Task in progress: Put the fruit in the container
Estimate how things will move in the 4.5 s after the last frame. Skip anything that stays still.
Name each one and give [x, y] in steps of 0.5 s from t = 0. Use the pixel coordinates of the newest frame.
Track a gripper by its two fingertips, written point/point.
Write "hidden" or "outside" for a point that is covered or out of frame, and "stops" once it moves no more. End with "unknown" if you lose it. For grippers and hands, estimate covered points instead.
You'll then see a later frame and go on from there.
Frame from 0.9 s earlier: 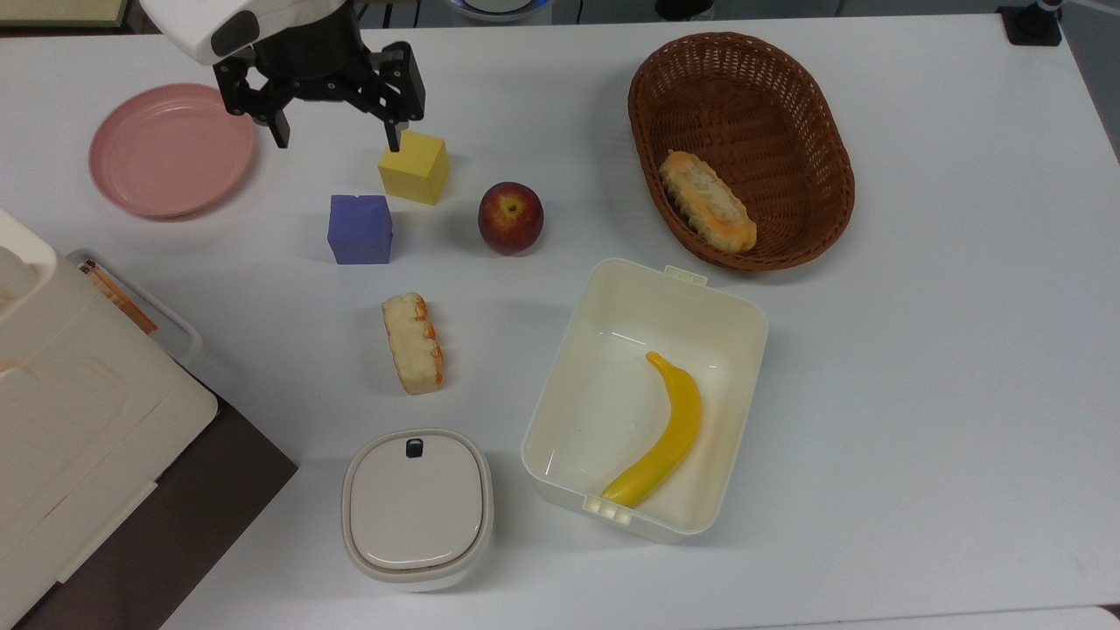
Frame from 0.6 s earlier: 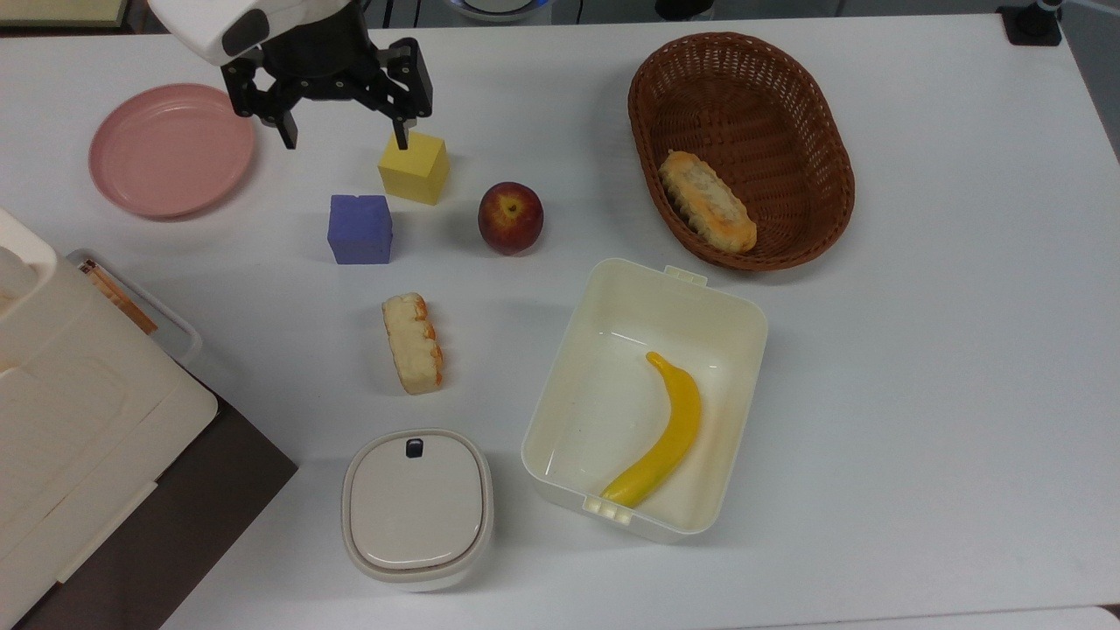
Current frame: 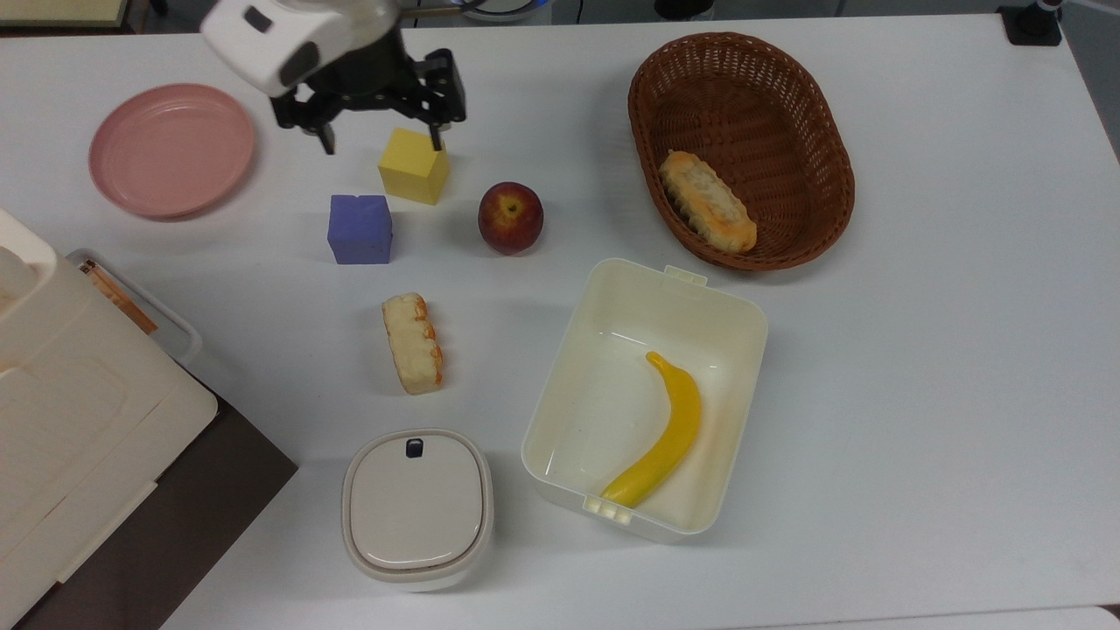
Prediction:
red apple: [511, 217] [511, 217] [511, 217] [511, 217] [511, 217] hidden [516, 226] [617, 285] [606, 342] [616, 331]
yellow banana: [667, 436] [667, 436] [667, 436] [667, 436] [667, 436] [667, 436] [667, 436] [666, 436] [644, 444] [641, 443]
gripper: [333, 145]/[430, 142] [410, 157]/[498, 147] [446, 180]/[526, 167] [463, 201]/[537, 187] [478, 207]/[544, 194] [471, 207]/[529, 198] [473, 196]/[539, 190] [582, 252]/[657, 262] [584, 254]/[678, 273] [469, 187]/[563, 196]

